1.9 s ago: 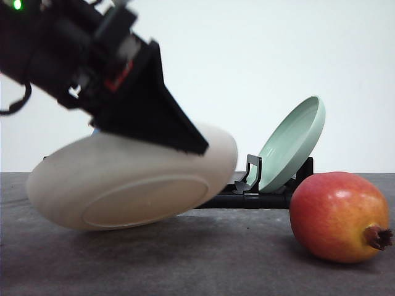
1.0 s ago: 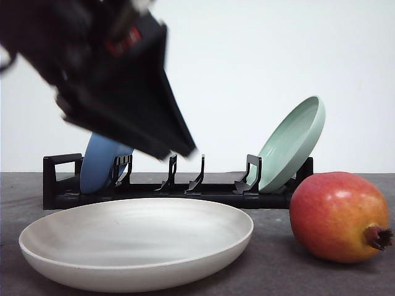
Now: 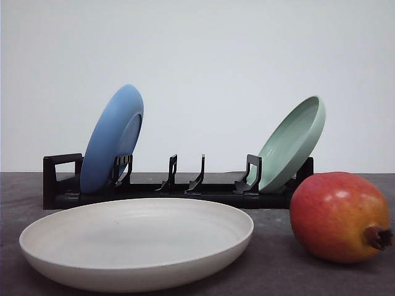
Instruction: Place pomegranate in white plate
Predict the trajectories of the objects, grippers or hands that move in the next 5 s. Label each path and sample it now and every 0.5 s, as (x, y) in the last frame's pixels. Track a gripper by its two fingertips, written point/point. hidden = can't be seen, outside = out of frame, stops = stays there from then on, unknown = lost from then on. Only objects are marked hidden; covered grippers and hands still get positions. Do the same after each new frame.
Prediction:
red pomegranate: (339, 217) (339, 217) (340, 218) (342, 219) (341, 213) (320, 175) (221, 176) (195, 189) (169, 202) (159, 208) (159, 208)
right gripper: outside (355, 125)/(394, 139) (331, 161)/(385, 168) (308, 197)/(376, 198) (298, 213)/(373, 209) (279, 172)/(352, 172) (182, 173)/(250, 173) (152, 162)/(222, 165) (122, 151)/(193, 157) (181, 129)/(243, 144) (285, 104)/(333, 127)

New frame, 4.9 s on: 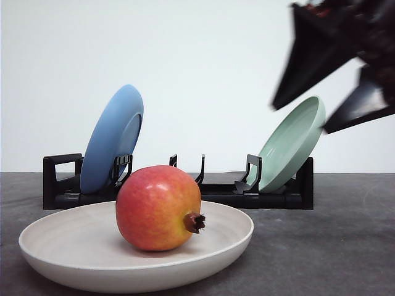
right gripper: (276, 107)/(326, 130) (341, 90)/(379, 106) (373, 97)/(394, 111) (370, 94)/(394, 109) (370, 94)/(394, 109) (370, 94)/(394, 109) (370, 94)/(394, 109) (377, 90)/(394, 105) outside outside outside

